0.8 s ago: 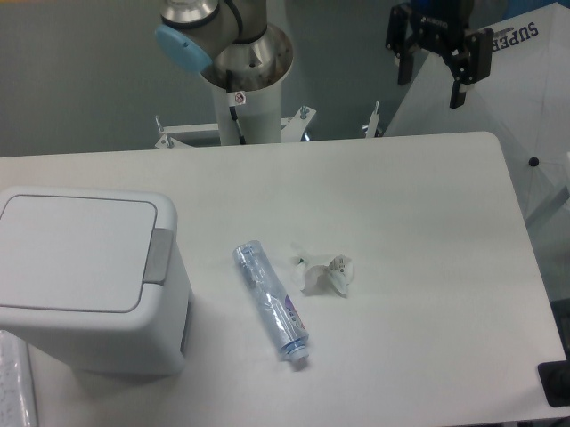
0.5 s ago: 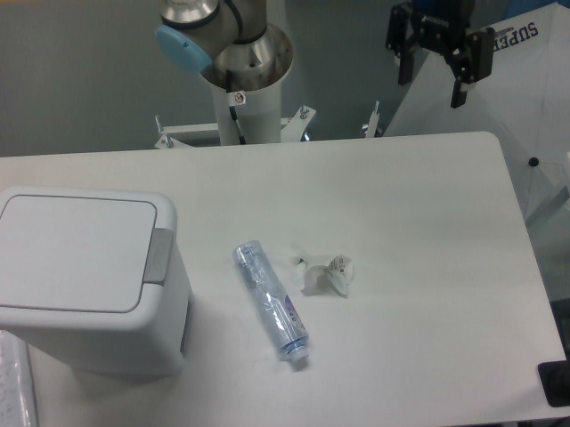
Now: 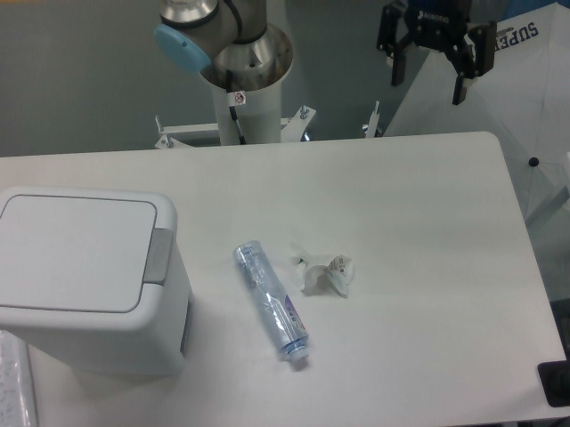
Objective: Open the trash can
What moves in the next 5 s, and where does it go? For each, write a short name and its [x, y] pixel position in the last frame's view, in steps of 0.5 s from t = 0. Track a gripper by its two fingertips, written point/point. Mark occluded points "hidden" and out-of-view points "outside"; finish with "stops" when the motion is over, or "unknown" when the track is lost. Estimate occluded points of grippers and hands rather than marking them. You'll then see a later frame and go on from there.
gripper: [454, 111]/[396, 95] [437, 122]/[372, 110] [397, 142]/[329, 130] [341, 173]/[269, 164] [287, 210]/[213, 202] [258, 268]/[182, 262] [252, 271]/[179, 267] [247, 271]/[176, 270] [239, 272]/[169, 271] [238, 273]/[168, 272] [235, 275]/[166, 274]

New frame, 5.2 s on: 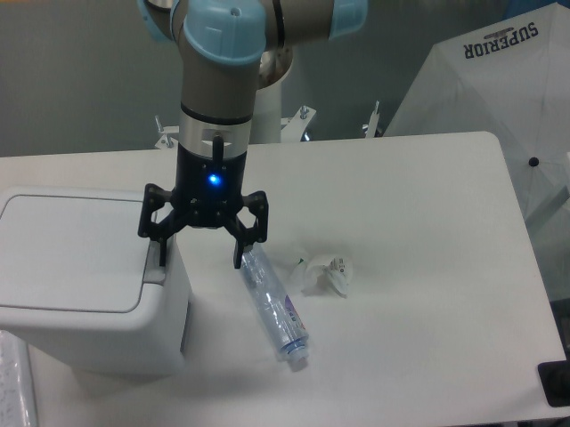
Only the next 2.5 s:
gripper: [233, 277]/[164, 275] [234, 280]/[165, 278] [234, 280]/[165, 278] [234, 280]/[165, 278] [243, 280]/[175, 281] [256, 274]/[182, 275]

